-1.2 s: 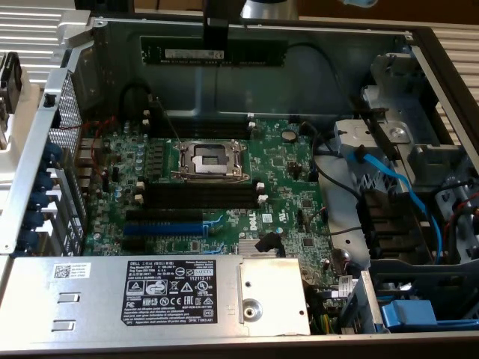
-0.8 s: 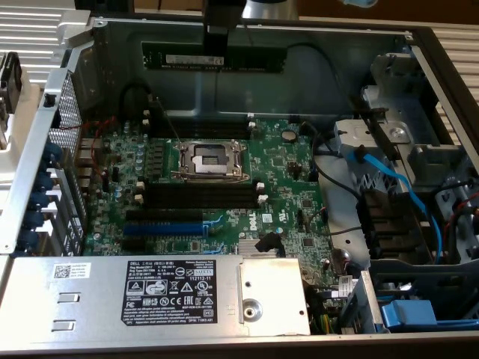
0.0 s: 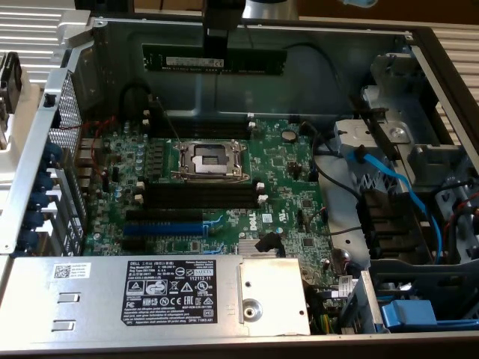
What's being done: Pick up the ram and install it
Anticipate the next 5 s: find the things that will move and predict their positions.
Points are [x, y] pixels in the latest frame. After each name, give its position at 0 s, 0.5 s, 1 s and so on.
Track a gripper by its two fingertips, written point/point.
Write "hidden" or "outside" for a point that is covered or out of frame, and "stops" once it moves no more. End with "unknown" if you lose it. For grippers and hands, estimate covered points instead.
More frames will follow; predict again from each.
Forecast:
green RAM stick: [215, 60] [213, 61] [211, 63] [210, 64] [208, 68] [207, 73] [207, 77] [206, 80] [205, 84] [204, 89] [204, 98]
gripper: [212, 49]/[212, 51] [212, 49]/[212, 51] [212, 50]/[212, 51] [208, 55]/[209, 56] [205, 57]/[205, 58] [205, 63]/[205, 65] [204, 68]/[204, 69] [204, 74]/[204, 75] [203, 74]/[203, 75] [202, 81]/[202, 82] [202, 90]/[202, 91]

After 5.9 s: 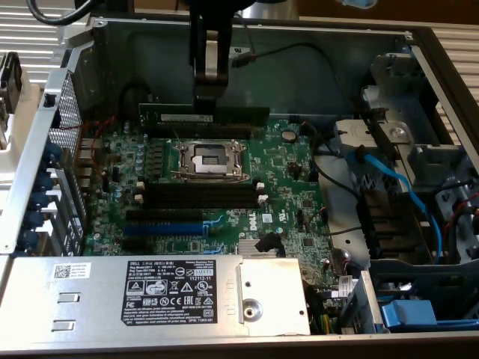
green RAM stick: [204, 116] [206, 121] [206, 126] [206, 130] [206, 136] [207, 142] [207, 147] [208, 153] [208, 160] [208, 164] [207, 166]
gripper: [203, 108]/[203, 109] [205, 112]/[205, 114] [206, 117]/[206, 118] [206, 123]/[206, 124] [206, 129]/[206, 131] [206, 135]/[206, 136] [206, 139]/[206, 141] [206, 146]/[206, 148] [207, 152]/[207, 153] [207, 158]/[207, 160] [207, 160]/[207, 162]

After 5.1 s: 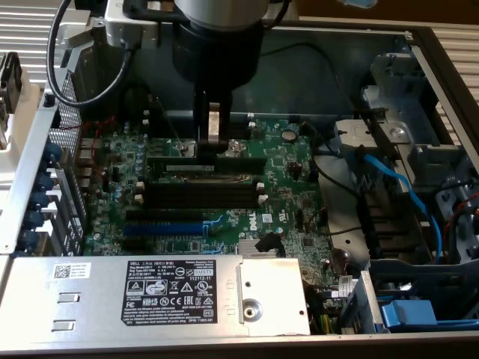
green RAM stick: [207, 166] [206, 170] [206, 175] [205, 178] [205, 179] [204, 181] [204, 182] [203, 184] stops
gripper: [206, 160]/[206, 161] [205, 163]/[205, 165] [205, 168]/[205, 170] [205, 171]/[205, 172] [205, 174]/[205, 175] [204, 175]/[204, 177] [203, 176]/[203, 178] [203, 178]/[203, 180] stops

